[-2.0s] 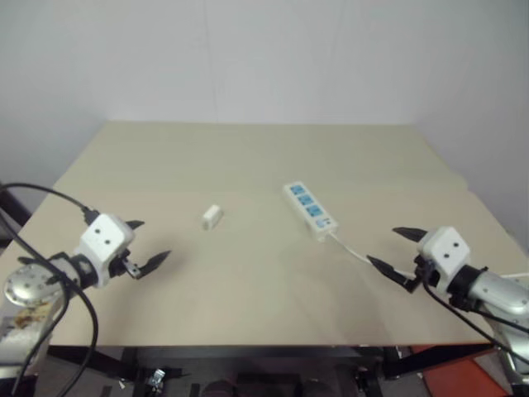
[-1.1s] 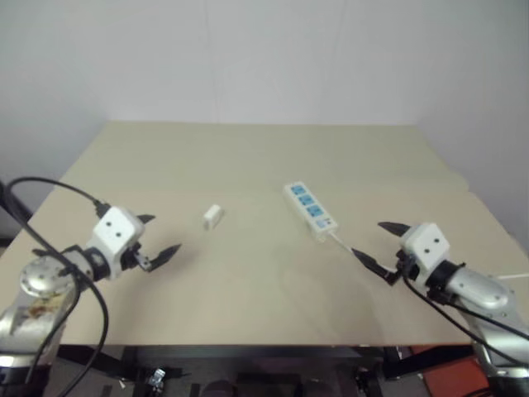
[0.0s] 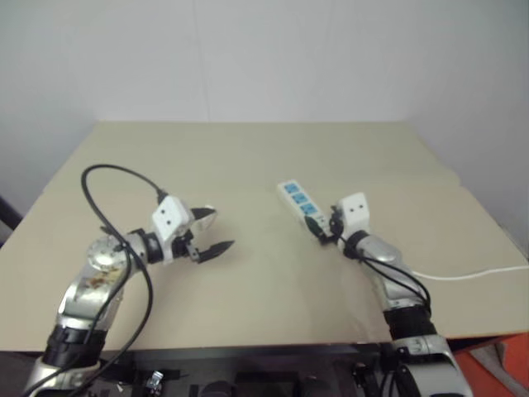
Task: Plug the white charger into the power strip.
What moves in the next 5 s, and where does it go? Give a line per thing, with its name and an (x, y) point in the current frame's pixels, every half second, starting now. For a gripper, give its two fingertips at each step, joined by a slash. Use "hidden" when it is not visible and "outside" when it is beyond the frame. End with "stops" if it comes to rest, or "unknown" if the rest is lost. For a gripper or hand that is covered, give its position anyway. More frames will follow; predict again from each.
white charger: (207, 217) (206, 217) (205, 218) (203, 219) (201, 218) (198, 217) (198, 217) (198, 217) (197, 217) (196, 218) (150, 209)
white power strip with blue sockets: (303, 209) (303, 209) (301, 209) (296, 208) (269, 261) (260, 263) stops
left gripper: (217, 210)/(236, 241) (219, 212)/(237, 243) (218, 215)/(237, 246) (215, 218)/(233, 249) (196, 182)/(203, 215) (184, 191)/(217, 202) (184, 198)/(216, 206) (184, 208)/(213, 213) (186, 211)/(210, 216) (188, 214)/(207, 219) (149, 208)/(171, 218)
right gripper: (331, 207)/(304, 216) (324, 209)/(297, 218) (321, 215)/(295, 223) (317, 217)/(293, 223) (298, 250)/(285, 280) (288, 251)/(277, 282) (289, 253)/(276, 283) stops

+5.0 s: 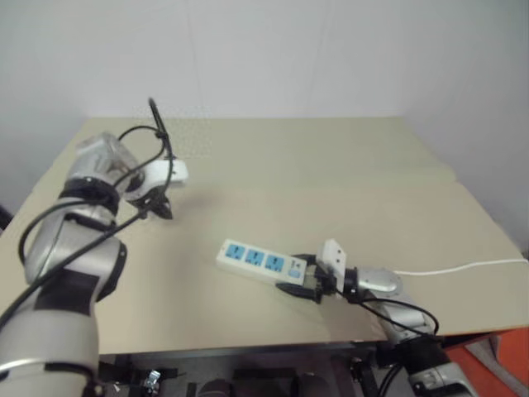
white charger: (150, 209) (169, 235) (174, 242) (174, 242) (174, 243) (174, 243) (171, 241) (176, 233) (208, 207) (242, 204) (269, 243)
white power strip with blue sockets: (261, 264) (261, 265) (261, 265) (260, 265) (262, 269) (261, 269) (260, 268) (260, 269) (260, 271) (259, 272) (255, 274)
left gripper: (149, 208)/(171, 218) (160, 237)/(184, 247) (164, 241)/(179, 265) (171, 232)/(189, 251) (173, 235)/(176, 256) (174, 236)/(179, 257) (175, 236)/(186, 251) (180, 229)/(190, 240) (218, 194)/(223, 205) (254, 185)/(256, 197) (281, 223)/(282, 237)

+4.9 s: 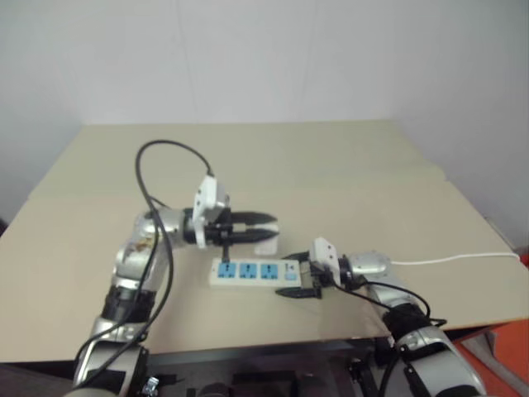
white charger: (266, 240) (281, 256) (272, 265) (269, 268) (266, 270) (264, 272) (264, 273) (264, 274) (264, 275) (265, 274) (271, 272)
left gripper: (278, 219)/(279, 233) (294, 238)/(295, 254) (286, 250)/(286, 265) (283, 254)/(283, 268) (279, 257)/(280, 270) (277, 259)/(278, 272) (277, 261)/(277, 275) (278, 263)/(278, 276) (266, 264)/(271, 286) (266, 262)/(268, 293) (248, 247)/(246, 285)
right gripper: (281, 258)/(274, 291) (281, 258)/(272, 292) (281, 258)/(272, 292) (281, 258)/(272, 292) (279, 259)/(271, 293) (279, 260)/(271, 294) (278, 261)/(270, 294) (278, 263)/(271, 295) (277, 264)/(270, 296) (276, 263)/(270, 299) (289, 261)/(285, 295)

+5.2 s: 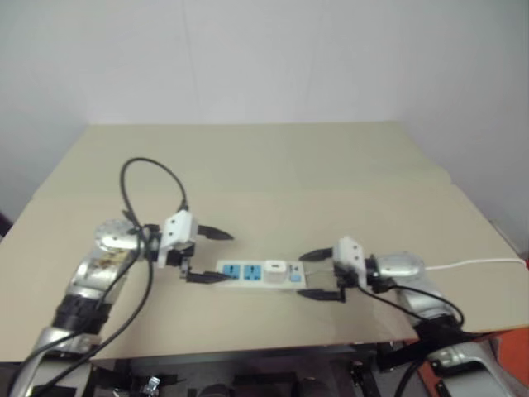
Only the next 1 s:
left gripper: (235, 238)/(232, 277) (200, 243)/(204, 282) (174, 245)/(182, 284)
right gripper: (298, 259)/(296, 292) (331, 250)/(328, 285) (358, 250)/(353, 285)

